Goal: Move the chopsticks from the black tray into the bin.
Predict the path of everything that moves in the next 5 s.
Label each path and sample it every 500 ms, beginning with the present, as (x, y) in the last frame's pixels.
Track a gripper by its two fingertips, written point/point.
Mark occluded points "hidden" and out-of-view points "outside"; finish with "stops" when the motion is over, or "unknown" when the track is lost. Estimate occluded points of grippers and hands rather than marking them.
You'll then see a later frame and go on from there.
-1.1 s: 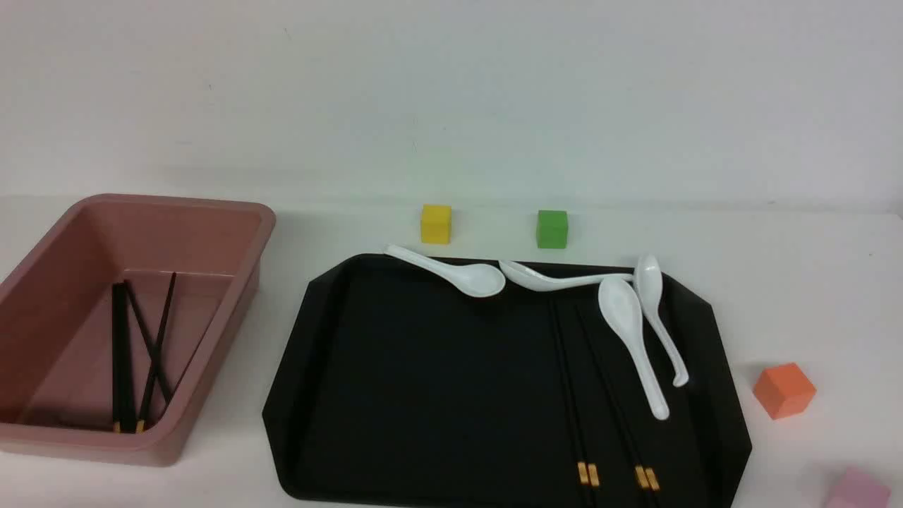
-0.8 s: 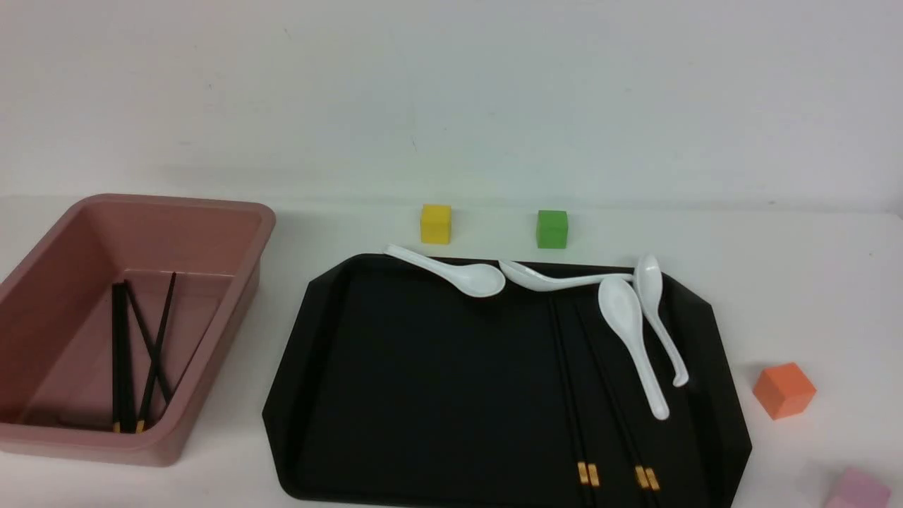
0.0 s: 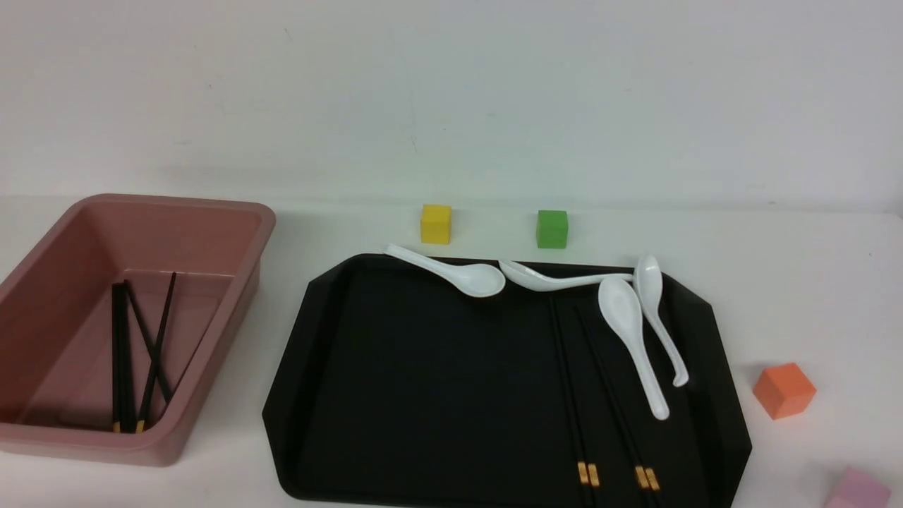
black chopstick with gold band: (570, 404) (570, 404) (570, 404) (570, 404) (570, 404) (570, 404) (570, 404) (573, 406) (550, 407) (322, 330) (92, 243)
black chopstick with gold band: (577, 404) (577, 404) (577, 404) (577, 404) (577, 404) (577, 404) (577, 404) (580, 406) (557, 407) (328, 330) (110, 243)
robot's right gripper: outside outside outside outside outside (592, 437)/(613, 435) (562, 465)/(603, 461) (579, 470)/(597, 468) (614, 477)/(631, 473) (307, 373)/(325, 371) (109, 327)/(134, 324)

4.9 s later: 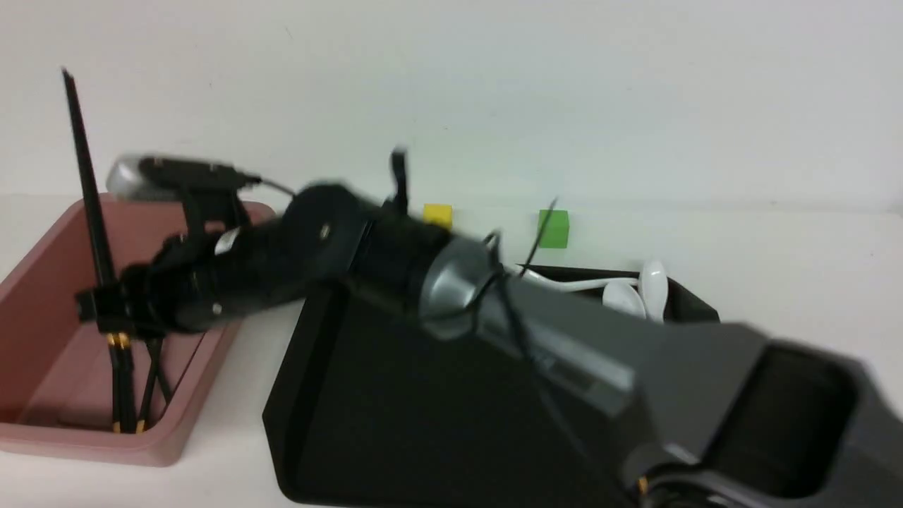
black chopstick with gold band: (93, 226) (83, 357) stops
black chopstick with gold band: (99, 226) (182, 356) stops
robot's right gripper: (104, 317)/(126, 315) (160, 297)/(171, 296) outside outside outside outside outside outside outside stops

